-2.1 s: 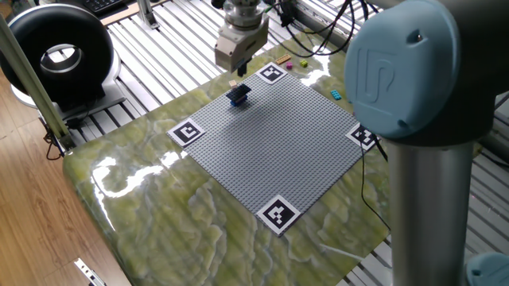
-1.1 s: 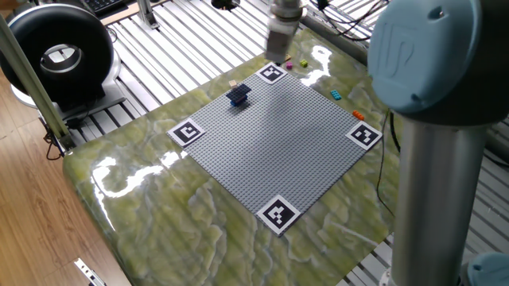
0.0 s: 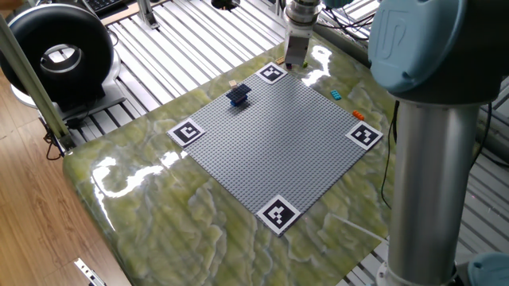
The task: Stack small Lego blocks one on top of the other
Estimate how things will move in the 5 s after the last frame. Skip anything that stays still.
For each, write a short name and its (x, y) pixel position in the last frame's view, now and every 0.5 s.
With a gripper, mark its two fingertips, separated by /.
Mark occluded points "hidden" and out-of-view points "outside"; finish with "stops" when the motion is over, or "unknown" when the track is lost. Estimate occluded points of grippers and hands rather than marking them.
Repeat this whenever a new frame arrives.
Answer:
small pink Lego brick: (289, 65) hidden hidden hidden hidden hidden hidden (257, 70) (251, 72) (242, 77) (239, 83)
robot gripper: (289, 69)/(290, 61) (288, 70)/(289, 62) (288, 70)/(289, 62) (288, 69)/(289, 63) (288, 69)/(289, 62) (287, 67)/(289, 61) (283, 67)/(285, 61) (262, 71)/(267, 66) (248, 75)/(254, 71) (239, 80)/(245, 75) (235, 86)/(242, 81)

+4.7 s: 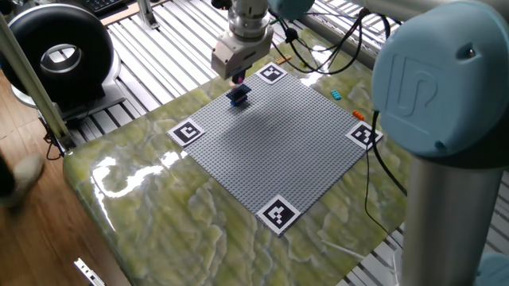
small pink Lego brick: (239, 79) (239, 85) (239, 87) stops
robot gripper: (235, 83)/(243, 78) (235, 88)/(242, 83) (235, 90)/(242, 86) stops

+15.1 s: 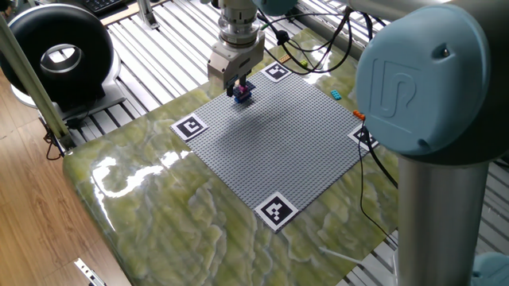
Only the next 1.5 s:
robot gripper: (230, 96)/(243, 85) (229, 82)/(239, 74) (227, 68)/(235, 62) (225, 56)/(231, 52)

